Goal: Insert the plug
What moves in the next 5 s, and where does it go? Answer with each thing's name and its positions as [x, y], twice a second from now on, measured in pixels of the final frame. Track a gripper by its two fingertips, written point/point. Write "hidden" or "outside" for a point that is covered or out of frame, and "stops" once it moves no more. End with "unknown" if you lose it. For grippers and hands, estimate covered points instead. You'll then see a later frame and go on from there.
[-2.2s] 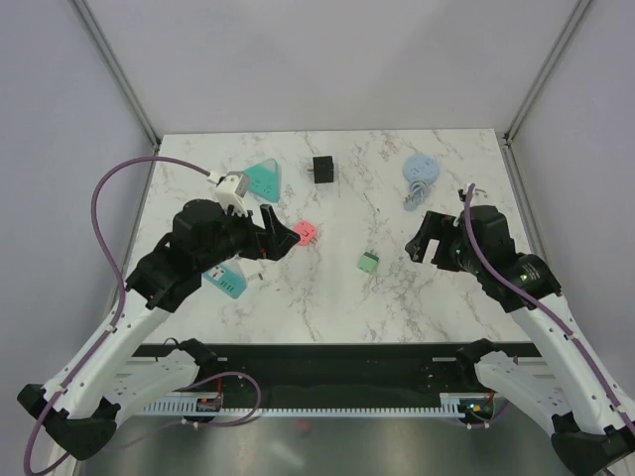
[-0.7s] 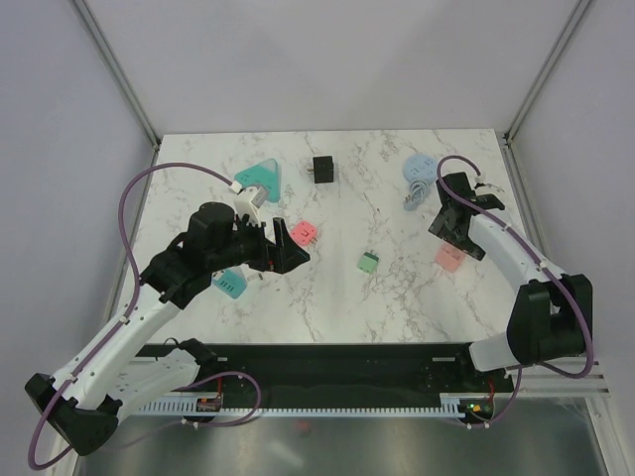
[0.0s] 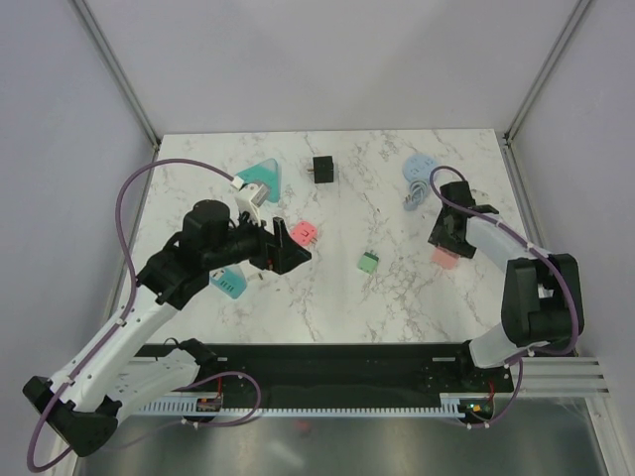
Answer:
pink cube plug adapter: [446, 255] [408, 242] [380, 242] [379, 249] [380, 247] [376, 246] [375, 246] [374, 250] [375, 253] [373, 248] [371, 242]
robot's left gripper: [287, 244]/[310, 253] [301, 234]/[322, 248] [333, 229]/[341, 241] [347, 227]/[346, 244] [361, 233]/[354, 253] [370, 235]/[366, 251] [376, 241]/[373, 253] [381, 250]/[375, 260] [380, 245]/[366, 257] [380, 247]/[371, 256] [375, 233]/[367, 243]
robot's right gripper: [439, 246]/[462, 255] [395, 234]/[417, 237] [379, 242]/[390, 232] [384, 254]/[387, 235] [385, 252]/[386, 233] [380, 249]/[381, 232] [378, 251]/[379, 235] [380, 259]/[385, 237] [396, 266]/[402, 240] [401, 254]/[408, 227] [395, 255]/[404, 232]

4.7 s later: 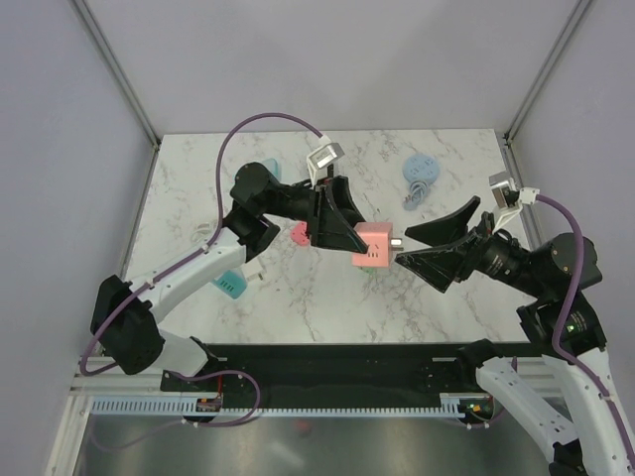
pink cube plug adapter: [372, 244] [370, 241] [368, 225] [326, 204] [250, 198] [252, 206] [238, 227] [224, 245] [213, 262] stops
robot's left gripper: [377, 238]/[368, 248] [373, 233]/[366, 243] [367, 221]/[374, 227] [326, 209]/[344, 211] [239, 200]/[260, 193] [241, 208]/[262, 201] [227, 228]/[249, 222] [215, 239]/[236, 246] [209, 255]/[228, 265] [205, 261]/[223, 273] [204, 254]/[221, 266]
robot's right gripper: [398, 253]/[406, 229] [394, 255]/[403, 232] [392, 250]/[403, 231] [387, 236]/[401, 224] [375, 222]/[399, 226] [399, 193]/[425, 204] [353, 222]/[378, 224] [344, 239]/[368, 239] [342, 241]/[365, 240] [342, 240]/[365, 238] [344, 237]/[367, 235]

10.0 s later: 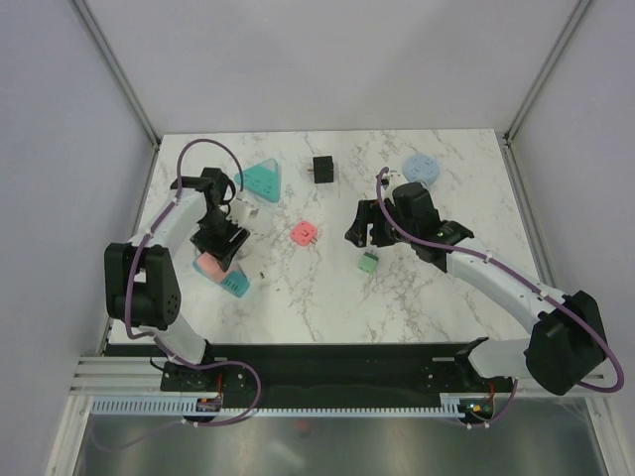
pink cube plug adapter: [213, 266] [213, 266] [213, 266] [213, 266] [213, 266] [217, 269] [225, 248] [257, 201] [292, 201] [306, 206] [311, 215]
robot's left gripper: [210, 258]/[227, 269] [211, 258]/[226, 270] [210, 257]/[226, 268] [209, 258]/[226, 268] [209, 260]/[227, 269] [218, 259]/[236, 266] [218, 257]/[236, 264] [253, 188]/[274, 190] [294, 190]/[307, 185] [307, 195]/[318, 189] [310, 201]/[321, 197]
robot's right gripper: [347, 236]/[370, 232] [347, 236]/[370, 232] [347, 236]/[370, 232] [347, 235]/[370, 232] [346, 236]/[369, 232] [347, 235]/[370, 231] [347, 234]/[371, 230] [327, 230]/[354, 218] [304, 224]/[329, 198] [283, 226]/[309, 196] [289, 222]/[310, 199]

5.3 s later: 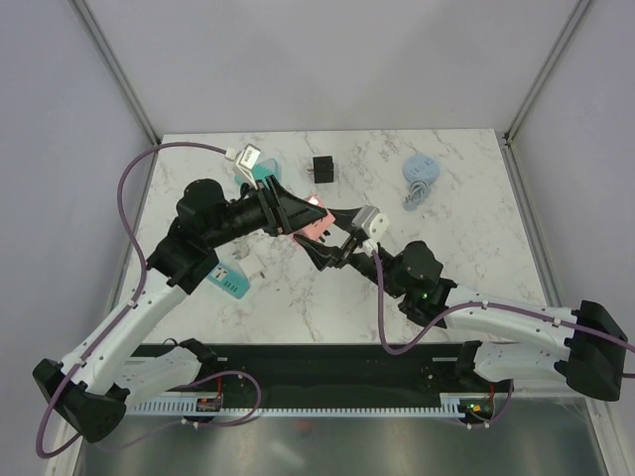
pink cube plug adapter: [314, 220] [320, 228] [326, 234] [327, 236] [328, 238] [328, 238] [326, 237] [324, 236] [321, 234] [263, 240] [232, 253]
robot's left gripper: [314, 211]/[326, 211] [319, 223]/[329, 229] [325, 232]/[334, 234] [325, 234]/[336, 235] [323, 240]/[335, 242] [319, 243]/[330, 243] [317, 241]/[328, 241] [317, 240]/[328, 239] [314, 234]/[325, 238] [246, 231]/[266, 242] [212, 244]/[232, 254]
robot's right gripper: [296, 232]/[316, 207] [303, 244]/[321, 216] [309, 251]/[326, 222] [311, 251]/[329, 224] [312, 255]/[329, 228] [314, 254]/[331, 227] [311, 253]/[328, 227] [310, 252]/[327, 226] [313, 262]/[336, 228] [340, 256]/[367, 230] [333, 261]/[361, 238]

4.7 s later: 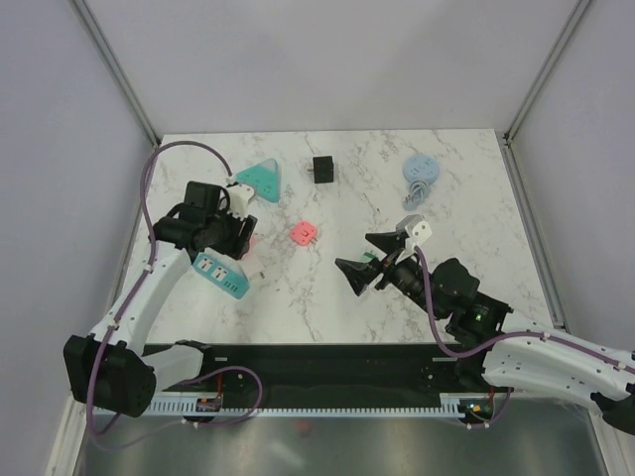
pink cube plug adapter: [241, 242] [226, 260] [223, 268] [221, 265] [223, 267] [220, 271] [216, 275] stops
robot's left gripper: [227, 237]/[247, 247] [212, 252]/[231, 263] [208, 263]/[226, 274] [207, 256]/[224, 268] [211, 259]/[228, 270] [208, 262]/[223, 276] [203, 257]/[217, 272] [204, 271]/[216, 285] [201, 260]/[213, 276] stops
robot's right gripper: [337, 259]/[364, 235] [330, 261]/[357, 239] [333, 266]/[359, 241] [334, 267]/[360, 242] [336, 269]/[361, 242] [336, 270]/[361, 243] [340, 271]/[364, 242] [339, 272]/[362, 243] stops

